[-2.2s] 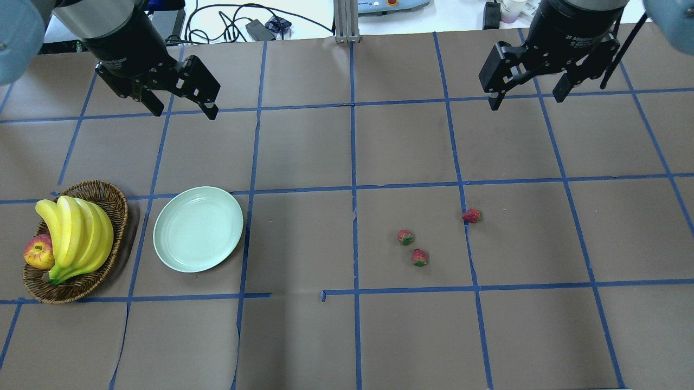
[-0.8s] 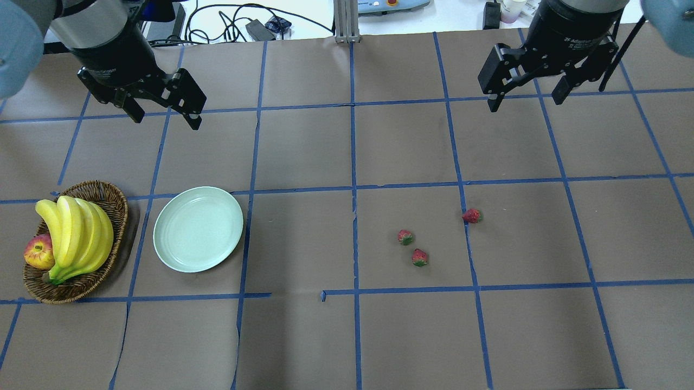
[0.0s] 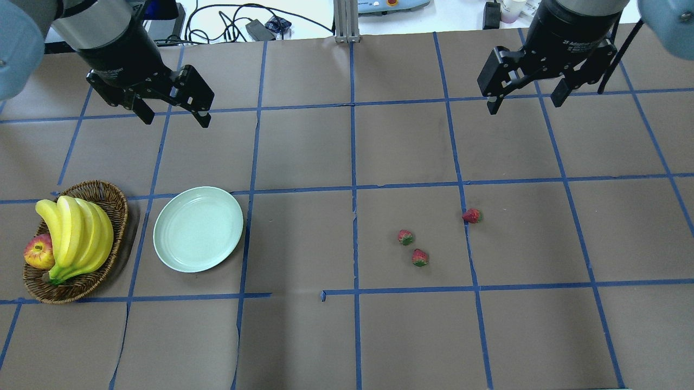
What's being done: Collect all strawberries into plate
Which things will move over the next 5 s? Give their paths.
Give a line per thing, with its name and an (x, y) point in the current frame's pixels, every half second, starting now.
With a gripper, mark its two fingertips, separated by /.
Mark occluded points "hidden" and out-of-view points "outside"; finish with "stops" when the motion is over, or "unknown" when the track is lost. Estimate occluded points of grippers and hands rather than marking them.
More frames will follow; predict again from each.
red strawberry: (472, 216) (472, 216) (472, 216) (472, 216) (472, 216) (472, 216) (472, 216) (470, 208) (449, 182) (376, 202) (339, 224)
robot's left gripper: (154, 121)/(206, 123) (157, 128)/(208, 131) stops
robot's right gripper: (492, 112)/(551, 105) (479, 148)/(530, 142) (460, 192)/(502, 187) (459, 212)/(499, 206) (457, 210)/(497, 205) (457, 215)/(494, 210) (462, 215)/(486, 212) (466, 207)/(481, 205) (442, 180)/(457, 180) (370, 197)/(386, 198) (330, 224)/(344, 226)

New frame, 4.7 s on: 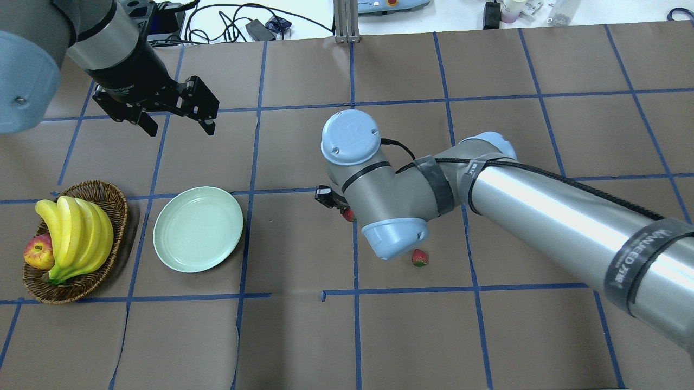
red strawberry: (349, 215) (333, 228) (331, 231) (331, 231) (331, 231) (331, 231) (331, 231) (331, 231) (331, 231) hidden hidden
red strawberry: hidden (406, 236) hidden hidden (406, 236) (404, 235) (402, 234) (396, 231) (348, 216) (308, 220) (304, 225)
robot's right gripper: (347, 209)/(362, 210) (329, 226)/(345, 228) (334, 219)/(372, 222) (381, 224)/(422, 221) (383, 232)/(421, 228) (383, 241)/(417, 237) (392, 242)/(413, 240) (393, 234)/(407, 233) (342, 217)/(356, 218) (297, 220)/(311, 222) (288, 223)/(309, 226)

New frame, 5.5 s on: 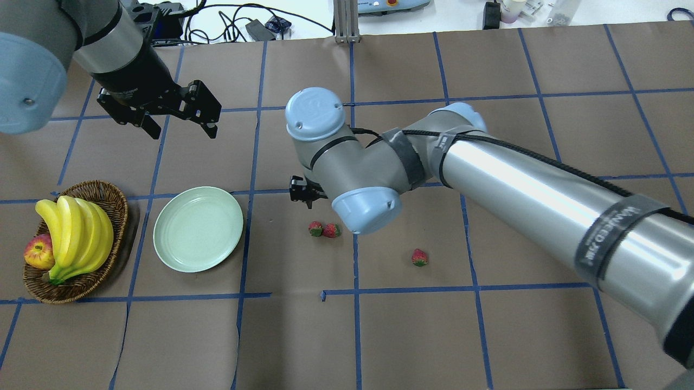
red strawberry: (420, 257) (420, 257) (420, 257) (420, 257) (421, 256) (412, 238) (338, 226) (295, 227) (294, 232) (291, 231) (288, 231)
robot's right gripper: (314, 205)/(355, 207) (380, 225)/(423, 224) (396, 256)/(438, 253) (404, 264)/(439, 262) (414, 263)/(434, 262) (402, 240)/(416, 240) (333, 228)/(346, 231) (290, 230)/(302, 233) (286, 230)/(308, 234) (337, 188)/(381, 196) (444, 152)/(495, 153)

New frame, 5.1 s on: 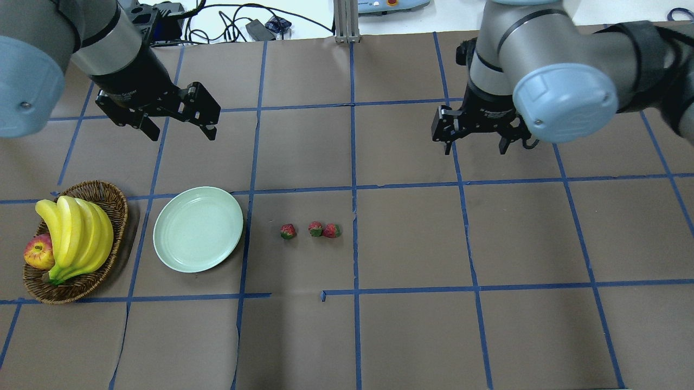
red strawberry: (287, 231) (287, 231) (287, 231) (287, 231) (287, 231) (287, 231) (287, 231) (285, 234) (281, 235) (279, 231) (260, 221)
robot's left gripper: (160, 137)/(212, 135) (160, 137)/(213, 136) (160, 134)/(212, 133) (157, 122)/(209, 122) (194, 148)/(242, 148) (249, 195)/(289, 194) (268, 218)/(305, 217) (270, 224)/(289, 224) (274, 233)/(291, 234) (275, 239)/(291, 240) (259, 220)/(274, 221)
robot's right gripper: (454, 147)/(505, 146) (468, 111)/(523, 110) (480, 113)/(536, 108) (481, 120)/(538, 115) stops

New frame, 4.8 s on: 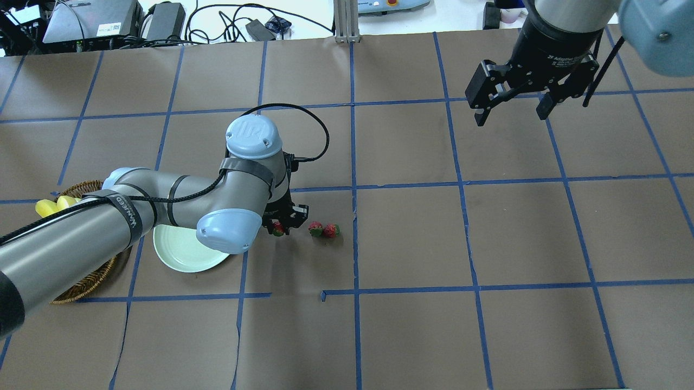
red strawberry: (316, 229) (316, 229) (316, 229) (316, 229) (316, 229) (316, 229) (316, 229) (316, 229) (314, 227) (297, 221) (245, 216)
red strawberry: (278, 229) (231, 220) (194, 260) stops
robot's left gripper: (272, 231)/(286, 231) (221, 218)/(236, 219) (198, 228)/(225, 229) (249, 208)/(289, 206) (279, 215)/(318, 207) (283, 228)/(314, 205) (293, 239)/(318, 210) (305, 241)/(328, 212) (309, 241)/(324, 221) (299, 227)/(308, 217) (234, 222)/(244, 213)

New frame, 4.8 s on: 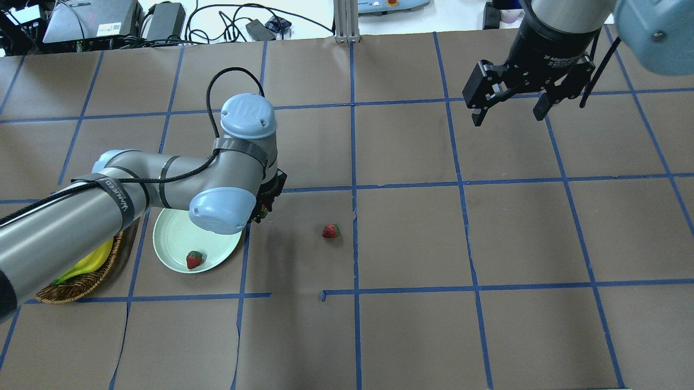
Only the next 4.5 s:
red strawberry: (331, 231) (331, 231) (331, 231) (331, 231) (331, 231) (330, 228) (329, 218) (262, 207) (225, 208) (195, 210)
red strawberry: (258, 212) (224, 221) (230, 226) (228, 227) (227, 227) hidden (227, 227) stops
robot's left gripper: (258, 219)/(268, 210) (216, 231)/(227, 222) (220, 232)/(250, 208) (284, 218)/(314, 192) (315, 243)/(345, 218) (320, 247)/(342, 228) (325, 227)/(337, 218) (262, 216)/(276, 208) (199, 220)/(214, 214) (178, 221)/(214, 209)

